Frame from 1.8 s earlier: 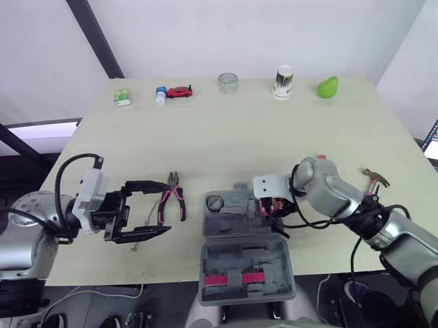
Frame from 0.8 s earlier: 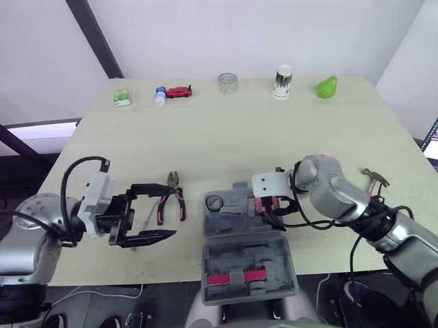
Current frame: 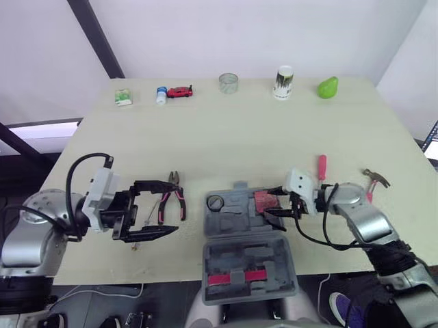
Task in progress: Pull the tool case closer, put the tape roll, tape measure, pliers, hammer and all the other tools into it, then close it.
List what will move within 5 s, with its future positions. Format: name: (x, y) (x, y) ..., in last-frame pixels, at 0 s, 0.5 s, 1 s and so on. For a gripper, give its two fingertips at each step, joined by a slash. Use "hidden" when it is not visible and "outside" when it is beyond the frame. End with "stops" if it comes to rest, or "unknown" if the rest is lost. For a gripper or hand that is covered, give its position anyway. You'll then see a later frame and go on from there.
left gripper: (180, 188)/(179, 228) (179, 188)/(178, 228) (177, 190)/(176, 229) (173, 186)/(175, 223) (135, 187)/(150, 212) (73, 217)/(101, 221) (55, 236)/(86, 238) (106, 219)/(133, 216) (157, 203)/(181, 193) (163, 201)/(186, 194) (170, 198)/(192, 195)
right gripper: (264, 191)/(264, 211) (262, 189)/(260, 206) (260, 191)/(258, 208) (260, 194)/(257, 211) (295, 184)/(287, 198) (407, 210)/(378, 220) (437, 234)/(417, 243) (378, 206)/(364, 228) (319, 178)/(311, 213) (312, 180)/(306, 216) (306, 182)/(301, 219)

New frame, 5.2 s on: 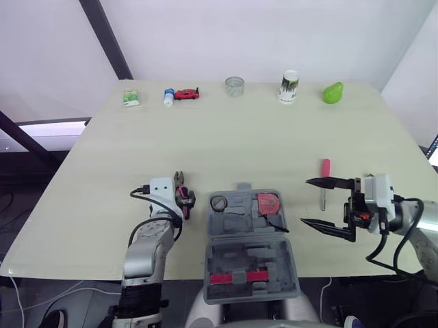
pink and black pliers: (178, 197) (179, 195) (174, 186) (219, 169) (255, 171) (264, 182) (262, 186) (257, 190) (255, 197) (243, 218) (235, 219)
left gripper: (170, 197)/(192, 194) (173, 193)/(188, 191) (169, 181)/(185, 181) (217, 163)/(224, 177) (256, 163)/(256, 184) (266, 173)/(264, 193) (266, 177)/(262, 199) (261, 179)/(258, 207) (207, 183)/(204, 217) (163, 192)/(160, 231) (162, 190)/(158, 230)
right gripper: (305, 181)/(300, 219) (302, 181)/(296, 219) (300, 178)/(294, 217) (290, 169)/(283, 201) (282, 166)/(275, 196) (275, 172)/(271, 199) (270, 179)/(268, 198) (269, 185)/(268, 199) (266, 191)/(266, 204) (255, 211)/(255, 221) (246, 214)/(246, 224)

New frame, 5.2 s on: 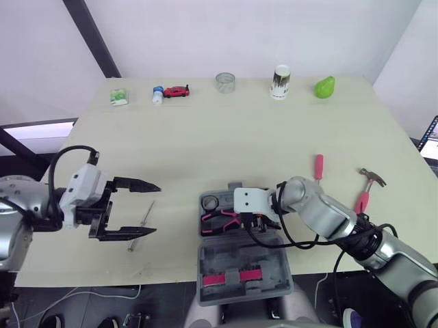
left gripper: (162, 189)/(157, 230) (165, 192)/(161, 232) (166, 191)/(162, 231) (167, 189)/(163, 229) (168, 192)/(166, 232) (165, 197)/(166, 233) (133, 208)/(145, 233) (79, 247)/(101, 261) (67, 257)/(91, 270) (128, 233)/(143, 251) (170, 224)/(178, 242)
right gripper: (243, 215)/(243, 225) (237, 214)/(238, 223) (229, 213)/(231, 218) (232, 215)/(233, 219) (231, 218)/(232, 221) (240, 215)/(240, 218) (303, 200)/(300, 205) (406, 225)/(386, 236) (430, 238)/(402, 248) (370, 215)/(352, 232) (326, 206)/(315, 224)

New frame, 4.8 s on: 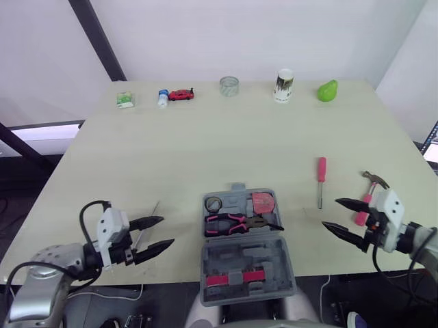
pink tape measure: (262, 203) (262, 203) (262, 203) (262, 203) (262, 203) (262, 203) (264, 202) (266, 202) (268, 200) (268, 189) (267, 185)
pink and black pliers: (234, 224) (234, 224) (234, 224) (234, 224) (234, 224) (234, 224) (236, 223) (238, 222) (239, 219) (239, 205) (239, 200)
grey tool case: (246, 247) (246, 247) (246, 247) (246, 247) (246, 247) (246, 247) (247, 246) (248, 245) (248, 241) (246, 225) (246, 219)
left gripper: (164, 218)/(174, 240) (179, 233)/(184, 245) (194, 248)/(194, 251) (197, 246)/(197, 249) (199, 246)/(199, 248) (201, 245)/(201, 248) (206, 241)/(206, 244) (211, 237)/(211, 239) (213, 232)/(213, 235) (213, 215)/(213, 218) (213, 210)/(213, 212)
right gripper: (335, 200)/(322, 222) (312, 215)/(306, 227) (290, 230)/(289, 232) (286, 230)/(285, 232) (283, 231)/(283, 234) (281, 232)/(281, 235) (280, 232)/(280, 235) (280, 232)/(280, 234) (280, 230)/(280, 233) (278, 218)/(278, 220) (277, 212)/(277, 215)

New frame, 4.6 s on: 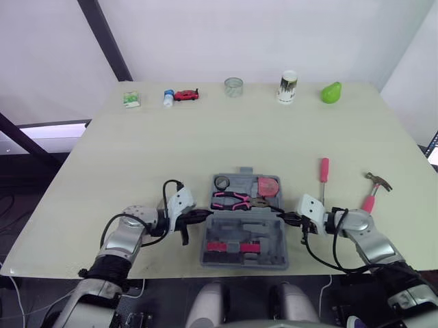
grey tool case: (245, 221) (246, 219) (246, 216) (246, 215) (248, 215) (250, 213) stops
left gripper: (213, 211)/(213, 214) (213, 209)/(213, 212) (214, 207)/(214, 210) (214, 207)/(214, 210) (215, 206)/(215, 209) (218, 205)/(218, 208) stops
right gripper: (277, 215)/(277, 217) (277, 212)/(277, 215) (277, 209)/(277, 212) (276, 207)/(276, 210) (276, 206)/(276, 209) (279, 205)/(279, 208) stops

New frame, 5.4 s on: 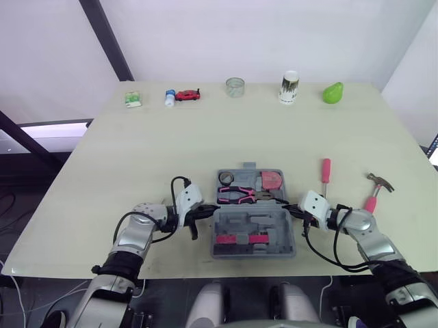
clear tester screwdriver: (149, 224) (147, 226) (146, 227) (146, 227) (146, 227) (148, 225) (150, 224) (149, 224) (148, 225) (146, 224) (142, 210)
left gripper: (220, 206)/(220, 208) (202, 203)/(203, 206) (176, 206)/(180, 209) (118, 229)/(134, 234) (75, 246)/(101, 253) (95, 236)/(121, 244) (123, 226)/(150, 230) (138, 222)/(155, 224) (149, 219)/(153, 219) (153, 217)/(158, 218) (164, 197)/(169, 201)
right gripper: (282, 206)/(282, 208) (303, 202)/(302, 205) (331, 203)/(328, 206) (388, 223)/(371, 230) (430, 235)/(403, 246) (405, 217)/(381, 235) (349, 197)/(337, 229) (326, 194)/(319, 231) (313, 195)/(309, 234) (311, 195)/(307, 235) (309, 192)/(306, 232)

